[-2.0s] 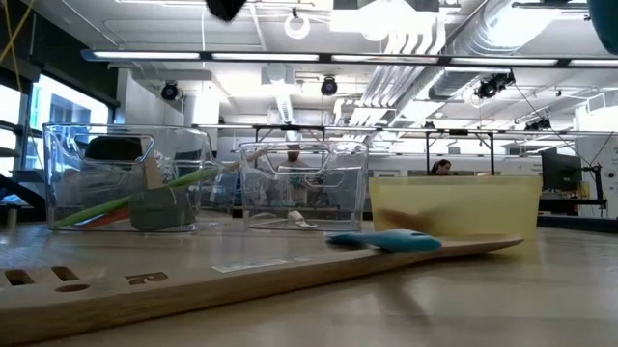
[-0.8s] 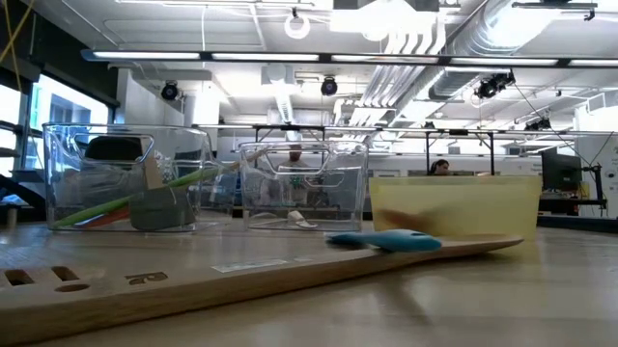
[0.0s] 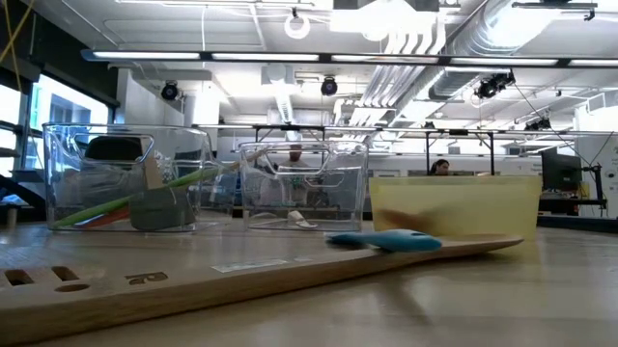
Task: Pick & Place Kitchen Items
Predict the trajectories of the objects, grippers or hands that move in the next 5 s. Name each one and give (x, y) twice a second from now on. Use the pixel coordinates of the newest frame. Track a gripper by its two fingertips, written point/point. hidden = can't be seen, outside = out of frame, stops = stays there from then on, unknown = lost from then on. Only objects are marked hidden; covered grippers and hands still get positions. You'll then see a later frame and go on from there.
teal silicone spatula: hidden hidden hidden (184, 29) (168, 85) (142, 131) (139, 151) (143, 155) (140, 167) (134, 188) (132, 192)
robot's left gripper: outside outside outside (212, 48)/(216, 44) (151, 119)/(155, 120) (122, 165)/(126, 165) (111, 180)/(114, 181) (115, 183)/(118, 184) (107, 184)/(115, 185) (109, 154)/(121, 152) (100, 24)/outside

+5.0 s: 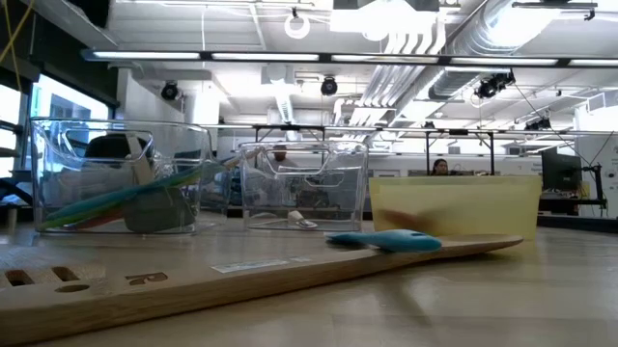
slotted wooden spatula: (34, 270) (34, 270) (34, 270) (34, 270) (34, 270) (34, 270) (34, 270) (34, 270) (124, 250) (179, 238) (179, 238)
robot's left gripper: (100, 24)/outside outside outside outside outside outside outside outside outside outside outside
robot's right gripper: outside outside outside outside outside outside outside outside outside outside outside/(522, 4)

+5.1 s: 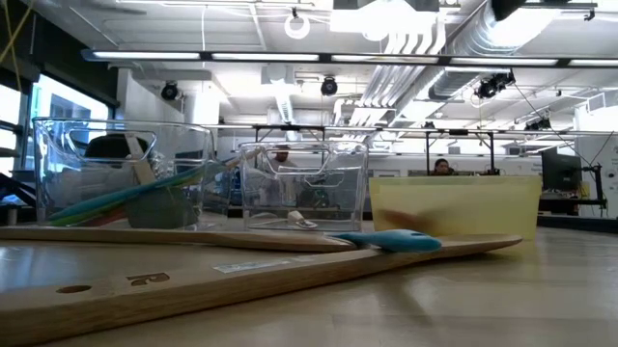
robot's right gripper: outside/(506, 4) outside outside outside outside outside outside outside outside outside outside

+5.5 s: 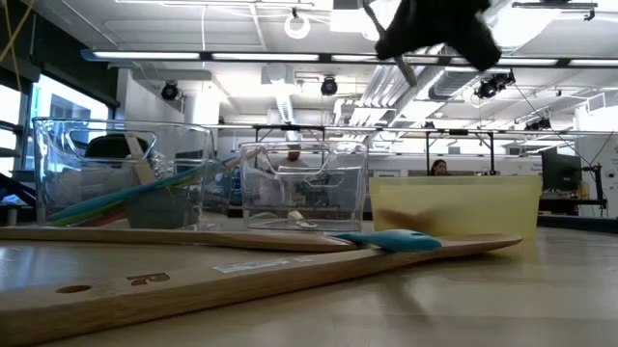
grey-handled utensil: (388, 41) (351, 77) (341, 106) (326, 132) (308, 163) (297, 215) (293, 221) stops
robot's left gripper: outside outside outside (114, 22)/(111, 10) (116, 21)/(113, 9) (113, 21)/(109, 6) (105, 24)/(100, 6) (82, 94)/(59, 92) (171, 129)/(141, 124) (228, 162)/(213, 154) (225, 188)/(207, 184)
robot's right gripper: (378, 54)/(378, 51) (379, 95)/(378, 92) (350, 99)/(348, 97) (330, 142)/(328, 140) (322, 155)/(317, 149) (321, 154)/(312, 141) (319, 82)/(314, 62) outside outside outside outside

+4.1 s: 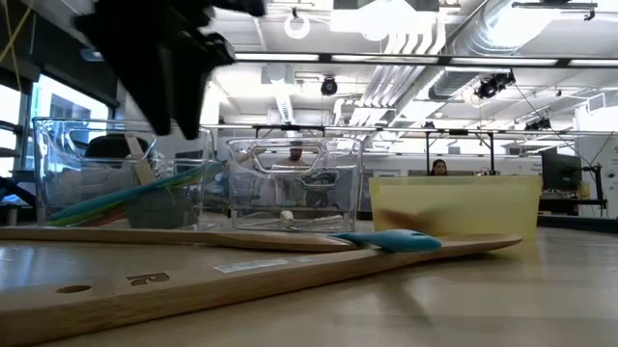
teal silicone spatula: (135, 191) (135, 191) (135, 191) (135, 191) (133, 191) (130, 191) (126, 191) stops
slotted wooden spatula: (179, 238) (179, 238) (179, 238) (179, 238) (179, 238) (180, 238) (180, 237) (177, 238) (172, 219) (169, 168) (165, 118)
clear plastic bin with colourful utensils: (123, 176) (123, 176) (123, 176) (123, 176) (120, 176) (115, 176) (111, 176) stops
robot's left gripper: (191, 134)/(166, 131) (221, 174)/(204, 168) (229, 185)/(212, 181) (248, 181)/(234, 177) (232, 219)/(216, 222) (215, 255)/(198, 262) (199, 278)/(191, 283) (194, 269)/(186, 274) (172, 248)/(161, 252) (175, 213)/(164, 215) (209, 136)/(203, 137)

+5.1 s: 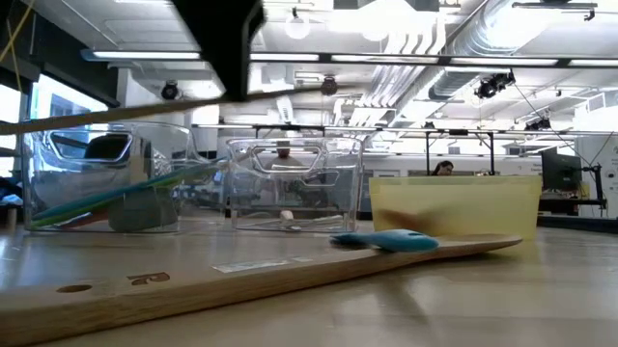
robot's left gripper: (232, 109)/(228, 109) outside outside outside outside outside outside outside outside outside outside

